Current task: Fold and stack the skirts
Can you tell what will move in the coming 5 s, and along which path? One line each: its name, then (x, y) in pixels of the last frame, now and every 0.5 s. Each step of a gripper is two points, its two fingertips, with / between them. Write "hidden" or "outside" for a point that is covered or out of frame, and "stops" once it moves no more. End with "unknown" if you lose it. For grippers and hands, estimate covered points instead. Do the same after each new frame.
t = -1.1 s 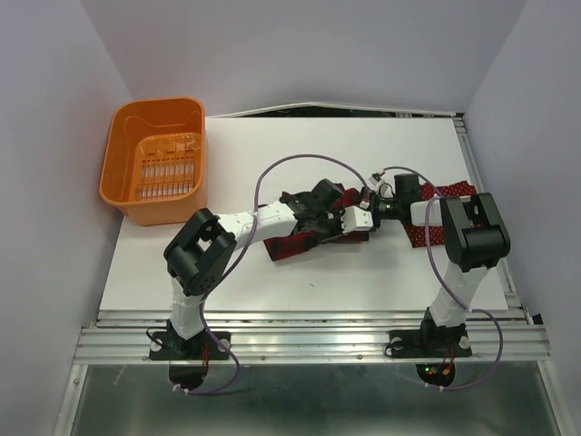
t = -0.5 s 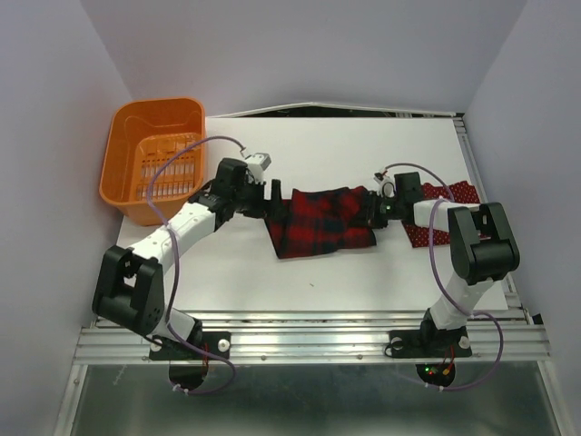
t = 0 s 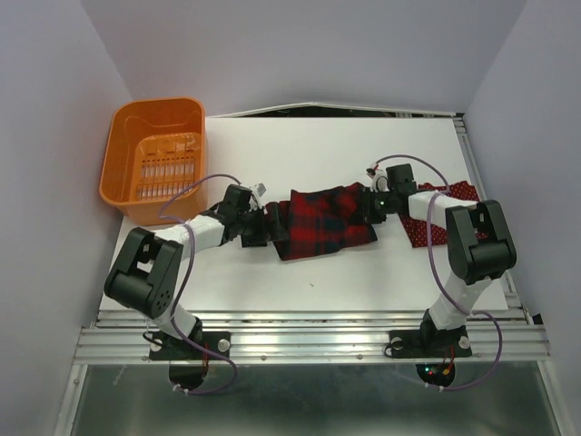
red and navy plaid skirt: (323, 221) (326, 219) (336, 214) (360, 210) (397, 209) (434, 208) (445, 209) stops
robot's left gripper: (268, 243)/(290, 238) (285, 237)/(297, 233) (311, 231)/(311, 231) (325, 213)/(325, 213) (369, 196)/(369, 196) (420, 212)/(420, 212) (414, 218)/(414, 218) (409, 215)/(409, 215) (406, 216)/(408, 217) (382, 203)/(397, 205) (381, 171)/(397, 176)
robot's right gripper: (351, 222)/(354, 222) (350, 219)/(354, 219) (359, 208)/(363, 207) (374, 198)/(378, 197) (416, 181)/(420, 179) (481, 195)/(486, 194) (473, 203)/(477, 202) (472, 204)/(477, 204) (467, 211)/(497, 205) (492, 171)/(527, 163) (475, 168)/(485, 167)

